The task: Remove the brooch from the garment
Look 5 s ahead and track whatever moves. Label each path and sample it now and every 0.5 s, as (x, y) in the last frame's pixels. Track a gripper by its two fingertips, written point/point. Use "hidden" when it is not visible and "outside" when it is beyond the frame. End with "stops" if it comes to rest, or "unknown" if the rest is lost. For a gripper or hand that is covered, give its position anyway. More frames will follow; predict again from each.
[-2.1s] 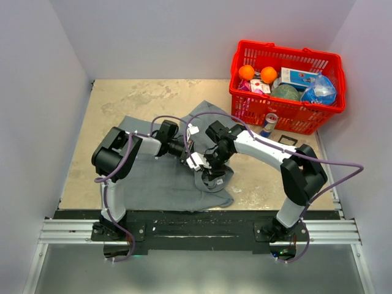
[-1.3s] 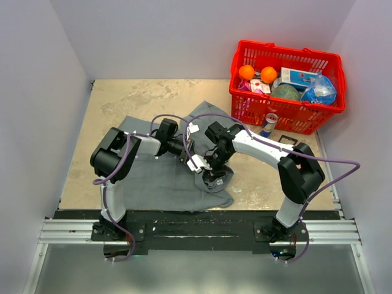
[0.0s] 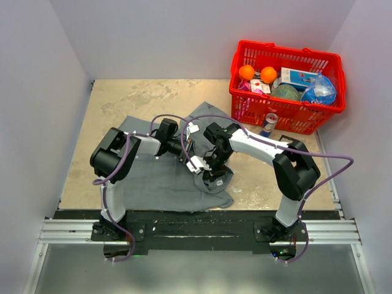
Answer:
grey shirt: (175, 164) (174, 164) (172, 164) (165, 165) stops
robot's left gripper: (203, 168)/(203, 168) (202, 168)/(202, 168) (201, 168)/(201, 168) (197, 173)/(197, 173) stops
robot's right gripper: (211, 181)/(209, 179) (210, 182)/(208, 179) (208, 180)/(206, 177) (207, 180)/(205, 177) (204, 182)/(202, 179) (202, 184)/(200, 181) stops

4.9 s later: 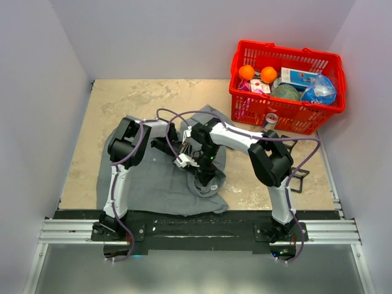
grey shirt: (164, 165) (164, 165) (164, 165) (164, 165) (164, 165) (164, 165) (165, 164) (172, 160) stops
small gold brooch: hidden hidden hidden hidden hidden hidden (205, 161) (213, 153) (216, 151) hidden hidden
robot's left gripper: (197, 173)/(197, 173) (197, 172)/(197, 172) (197, 172)/(197, 172) (197, 171)/(197, 171) (197, 172)/(197, 171) (197, 172)/(197, 172) (199, 168)/(199, 168) (208, 154)/(211, 157) (201, 145)/(205, 151) (210, 165)/(212, 168) (230, 155)/(234, 163)
robot's right gripper: (204, 186)/(201, 183) (203, 185)/(201, 183) (202, 185)/(201, 183) (201, 183)/(201, 183) (199, 176)/(199, 176) (203, 170)/(203, 170) (209, 160)/(209, 160) (226, 139)/(226, 139) (230, 141)/(230, 141) (238, 134)/(238, 134) (242, 134)/(242, 134)

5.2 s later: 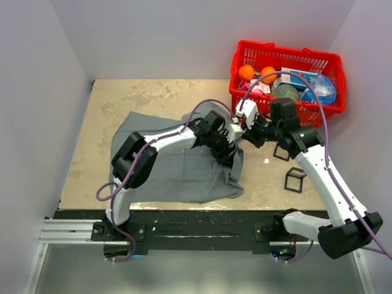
grey shirt: (175, 159) (185, 160) stops
robot's left gripper: (228, 157)/(233, 167) (244, 152)/(250, 167) (227, 163)/(231, 172) (233, 161)/(236, 167) (240, 165)/(242, 169) (240, 160)/(242, 166) (239, 161)/(240, 164) (238, 163)/(239, 165) (238, 166)/(238, 166) (222, 160)/(222, 160) (182, 170)/(182, 170)
robot's right gripper: (242, 135)/(242, 135) (248, 133)/(248, 133) (248, 133)/(248, 133) (248, 133)/(248, 133) (248, 134)/(248, 134) (248, 134)/(248, 134) (247, 133)/(247, 133) (247, 133)/(247, 133) (247, 134)/(247, 134) (244, 128)/(244, 128) (239, 126)/(239, 126)

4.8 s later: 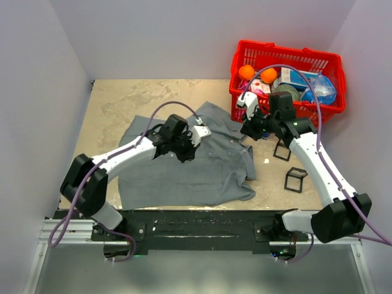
robot's left gripper: (195, 158)/(195, 158) (175, 172)/(175, 172) (173, 170)/(175, 172) (168, 150)/(173, 156) (137, 124)/(144, 126) (137, 130)/(142, 132) (137, 133)/(140, 134) (138, 137)/(141, 138) (141, 138)/(141, 138) (151, 152)/(151, 152) (148, 158)/(149, 159)
robot's right gripper: (242, 130)/(242, 130) (234, 127)/(234, 127) (222, 144)/(222, 144) (218, 139)/(218, 139) (211, 125)/(212, 124) (204, 110)/(205, 109) stops

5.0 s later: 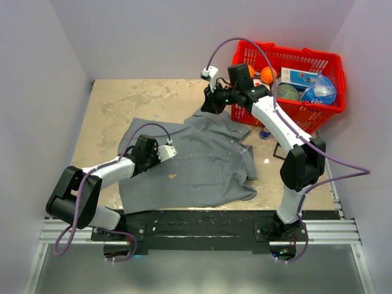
robot's left gripper: (148, 158)/(149, 161) (142, 137)/(151, 147) (146, 151)/(152, 156) (149, 157)/(152, 159) (151, 157)/(152, 158) (152, 160)/(152, 160) (155, 160)/(155, 160) (153, 164)/(154, 167) (154, 140)/(162, 153) (153, 166)/(157, 171) (154, 168)/(157, 170)

